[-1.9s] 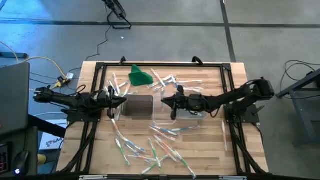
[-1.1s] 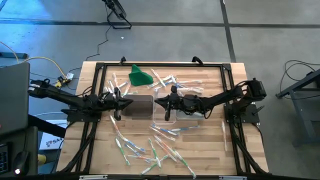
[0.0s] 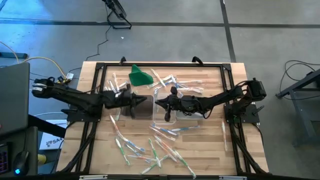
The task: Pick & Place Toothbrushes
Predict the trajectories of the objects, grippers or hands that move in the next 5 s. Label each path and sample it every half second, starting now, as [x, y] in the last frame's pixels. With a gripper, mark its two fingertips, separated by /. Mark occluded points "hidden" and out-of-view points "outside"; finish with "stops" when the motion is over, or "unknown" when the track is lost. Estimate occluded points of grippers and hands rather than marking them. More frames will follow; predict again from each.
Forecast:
green wrapped toothbrush: [156, 102] [156, 102] [157, 101] [157, 101] [157, 101] [158, 100] [158, 100] [158, 100] [158, 100] [157, 99] [147, 98]
robot's left gripper: [148, 98]/[148, 98] [149, 94]/[149, 94] [152, 95]/[152, 99] [152, 95]/[152, 99] [155, 96]/[155, 100] [163, 97]/[163, 101] [162, 99]/[162, 103] [162, 101]/[162, 101] [162, 101]/[162, 101] [160, 99]/[160, 100] [148, 95]/[148, 95]
robot's right gripper: [156, 102]/[156, 102] [156, 102]/[156, 101] [156, 101]/[156, 100] [156, 101]/[156, 100] [156, 101]/[156, 101] [157, 101]/[157, 101] [157, 100]/[157, 100] [157, 100]/[157, 100] [156, 104]/[157, 101] [163, 106]/[165, 98] [168, 104]/[170, 98]

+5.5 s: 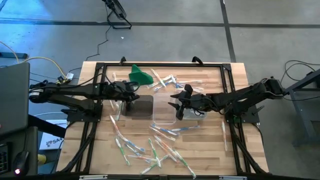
green wrapped toothbrush: [137, 98] [137, 102] [138, 106] [139, 107] stops
robot's left gripper: [139, 96]/[139, 97] [141, 100]/[141, 100] [141, 102]/[141, 103] [142, 101]/[143, 104] [147, 96]/[148, 98] [150, 94]/[151, 94] [150, 100]/[150, 100] stops
robot's right gripper: [168, 103]/[170, 97] [169, 101]/[171, 95] [170, 101]/[173, 96] [170, 101]/[173, 96] [170, 101]/[173, 96] [170, 101]/[173, 96] [170, 101]/[173, 96] [170, 101]/[173, 96] [170, 102]/[172, 97] [170, 101]/[172, 95] [168, 111]/[169, 105]

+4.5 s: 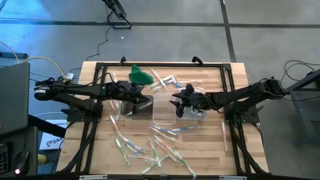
robot's right gripper: [170, 101]/[172, 95] [168, 111]/[169, 105] [173, 109]/[175, 104] [180, 120]/[181, 114] [192, 122]/[196, 119] [210, 130]/[216, 128] [219, 130]/[225, 129] [221, 132]/[227, 131] [219, 133]/[225, 132] [219, 133]/[220, 133] [219, 134]/[220, 134]

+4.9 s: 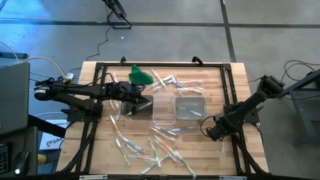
orange wrapped toothbrush: [222, 136] [222, 136] [215, 138] [209, 134] [203, 129] [197, 125] [187, 117] [175, 105] [167, 98] [166, 98] [166, 100]
robot's right gripper: [220, 133]/[220, 133] [219, 134]/[219, 134] [214, 135]/[214, 135] [206, 131]/[206, 131] [201, 127]/[201, 127] [194, 123]/[194, 123] [184, 121]/[184, 121] [170, 102]/[170, 102] [166, 91]/[167, 90] [164, 92]/[164, 92] [164, 97]/[164, 97]

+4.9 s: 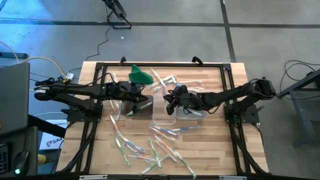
orange wrapped toothbrush: [166, 99] [166, 104] [166, 108] [166, 110] stops
robot's left gripper: [148, 99]/[148, 99] [148, 99]/[148, 99] [148, 99]/[148, 99] [148, 99]/[148, 99] [148, 99]/[148, 99] [148, 99]/[148, 99] [148, 99]/[148, 99] [149, 98]/[149, 98] [149, 103]/[149, 103] [148, 102]/[148, 102] [138, 105]/[138, 105]
robot's right gripper: [164, 97]/[164, 96] [163, 100]/[163, 99] [163, 101]/[164, 101] [165, 103]/[165, 103] [164, 106]/[166, 103] [163, 103]/[165, 102] [162, 101]/[162, 101] [162, 106]/[162, 106] [166, 116]/[166, 116] [169, 115]/[169, 115] [172, 114]/[172, 114]

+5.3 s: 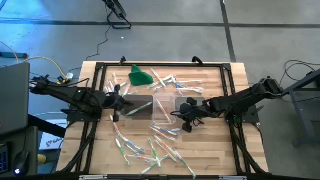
blue wrapped toothbrush: [185, 129] [185, 129] [185, 129] [185, 129] [185, 129] [185, 129] [186, 128] [187, 128] [188, 127] [188, 116] [190, 107]
robot's left gripper: [134, 104]/[134, 104] [129, 98]/[129, 98] stops
robot's right gripper: [178, 117]/[178, 117] [186, 122]/[186, 122] [190, 125]/[190, 125] [190, 127]/[190, 123] [190, 128]/[190, 125] [192, 130]/[192, 127] [192, 130]/[192, 127] [193, 130]/[193, 130] [194, 129]/[194, 129] [194, 117]/[194, 117] [199, 108]/[199, 108]

